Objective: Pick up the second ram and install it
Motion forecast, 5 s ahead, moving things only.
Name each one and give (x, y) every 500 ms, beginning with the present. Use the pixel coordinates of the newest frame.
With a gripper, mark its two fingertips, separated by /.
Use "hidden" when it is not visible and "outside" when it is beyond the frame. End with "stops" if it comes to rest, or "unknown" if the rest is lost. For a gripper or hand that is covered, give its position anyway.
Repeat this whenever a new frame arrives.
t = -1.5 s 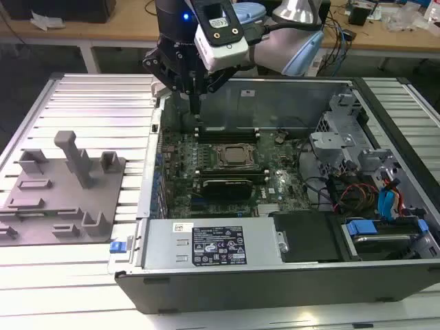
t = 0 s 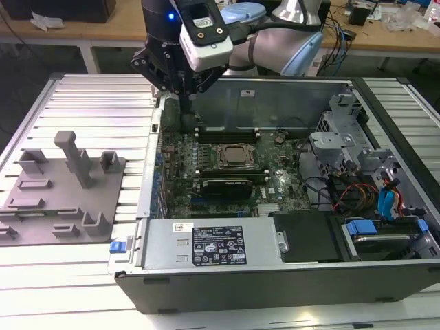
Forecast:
gripper: (183, 119)/(183, 119) (169, 119)/(169, 119) (151, 119)/(151, 119) (143, 120)/(143, 120) (136, 120)/(136, 120) (128, 121)/(128, 121) (119, 122)/(119, 122) (103, 123)/(103, 123) (88, 125)/(88, 125) (75, 128)/(75, 128) (63, 131)/(63, 131)

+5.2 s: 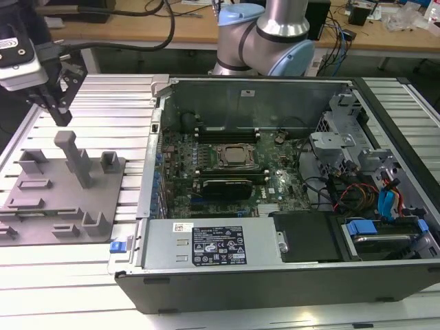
gripper: (58, 132)/(58, 132) (45, 135)/(45, 135) (34, 142)/(34, 142) (28, 147)/(28, 147) (21, 161)/(21, 161) (16, 169)/(16, 169) stops

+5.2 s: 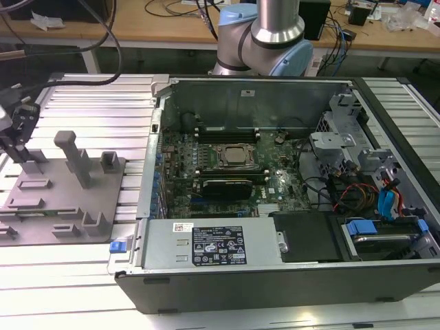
gripper: (14, 170)/(14, 170) (14, 171)/(14, 171) (13, 171)/(13, 171) (12, 173)/(12, 173) (12, 173)/(12, 173) (12, 175)/(12, 175) (13, 176)/(13, 176) (13, 179)/(13, 179) (14, 181)/(14, 181) (15, 182)/(15, 182) (16, 185)/(16, 185)

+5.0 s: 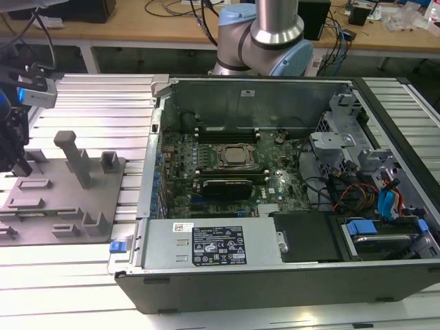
gripper: (16, 185)/(16, 185) (18, 188)/(18, 188) (20, 191)/(20, 191) (21, 194)/(21, 194) (22, 198)/(22, 198) (22, 202)/(22, 202) (23, 207)/(23, 207) (21, 212)/(21, 212) (21, 213)/(21, 213) (22, 207)/(19, 220) (21, 213)/(18, 225)

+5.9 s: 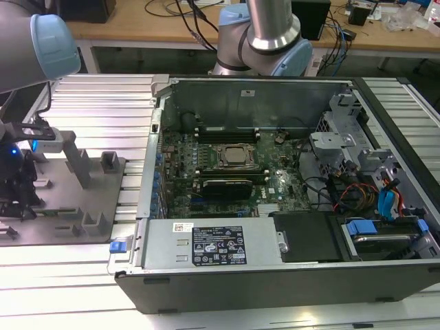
green RAM stick: (36, 214) (36, 214) (36, 214) (36, 214) (36, 214) (36, 214) (36, 213) (36, 214) (31, 206) (24, 196) (18, 186)
gripper: (25, 218)/(21, 230) (26, 219)/(21, 231) (25, 221)/(22, 228) (24, 223)/(23, 226) (24, 224)/(23, 227) (24, 225)/(24, 225) (24, 225)/(24, 225) (24, 225)/(24, 225) (20, 221)/(20, 221) (11, 211)/(11, 211) (1, 199)/(1, 199)

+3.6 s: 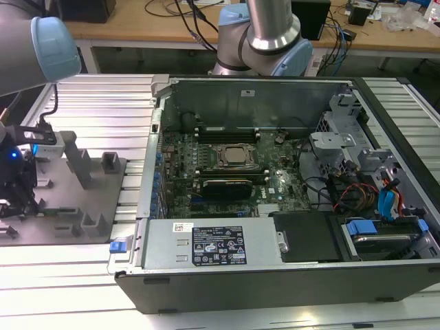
green RAM stick: (36, 214) (29, 204) (23, 194) (16, 184) (10, 174) (3, 159) (1, 143) (0, 128) (0, 115) (0, 106) (0, 99)
gripper: (24, 225)/(24, 225) (19, 219)/(19, 219) (10, 209)/(10, 209) outside outside outside outside outside outside outside outside

